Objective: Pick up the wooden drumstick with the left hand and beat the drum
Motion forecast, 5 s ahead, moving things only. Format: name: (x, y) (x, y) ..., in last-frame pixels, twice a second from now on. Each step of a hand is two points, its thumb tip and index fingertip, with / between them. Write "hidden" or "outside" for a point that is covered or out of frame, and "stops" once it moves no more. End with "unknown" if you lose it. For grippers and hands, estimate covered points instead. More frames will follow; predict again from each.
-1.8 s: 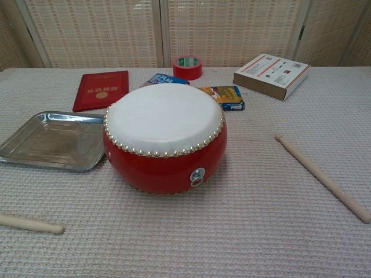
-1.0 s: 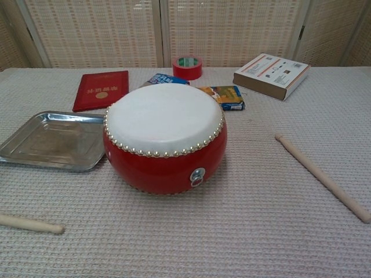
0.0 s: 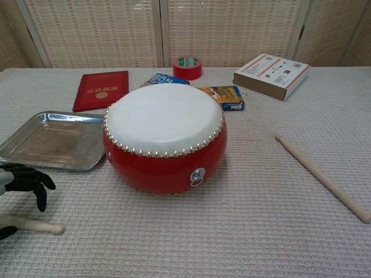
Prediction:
wooden drumstick: (5, 220) (5, 220) (5, 220) (21, 212) (34, 177) (37, 144) (37, 145) (36, 173) (38, 167) (38, 164) (35, 168)
five-fingered robot hand: (16, 229)/(42, 210) (22, 234)/(43, 218) (23, 230)/(41, 218) (28, 228)/(40, 221) (38, 185)/(51, 170) (32, 146)/(34, 120) (20, 127)/(26, 120) (1, 130)/(36, 119) (46, 153)/(54, 133) (71, 174)/(66, 148) (72, 192)/(64, 167)

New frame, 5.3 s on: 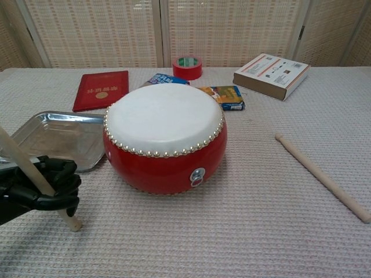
wooden drumstick: (33, 174) (30, 175) (29, 172) (38, 171) (60, 147) (74, 89) (104, 78) (110, 74) (109, 93) (110, 89) (110, 75)
five-fingered robot hand: (77, 201)/(60, 179) (84, 213)/(50, 194) (86, 218)/(42, 204) (83, 212)/(36, 206) (79, 179)/(37, 177) (73, 114)/(39, 111) (88, 85)/(64, 81) (92, 83)/(68, 78) (91, 94)/(68, 90) (93, 96)/(70, 91) (99, 94)/(73, 88)

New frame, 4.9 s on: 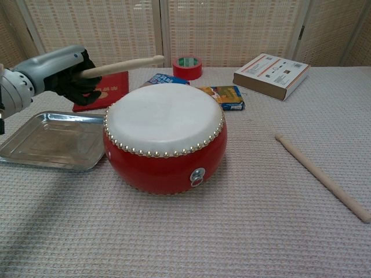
wooden drumstick: (109, 69) (115, 96) (111, 76) (110, 83) (108, 67) (106, 70) (103, 88) (89, 83) (80, 89) (89, 108) (82, 118)
red drum with white top: (165, 138) (165, 138) (165, 138) (165, 138) (165, 138) (165, 138) (165, 138) (165, 138) (166, 139) (170, 142) (172, 143)
five-fingered robot hand: (100, 93)/(73, 86) (96, 98)/(74, 95) (96, 92)/(71, 86) (98, 99)/(72, 96) (100, 95)/(72, 89) (96, 92)/(69, 87) (89, 97)/(66, 92) (76, 94)/(56, 89) (64, 102)/(49, 97) (69, 118)/(64, 110) (64, 120)/(82, 100)

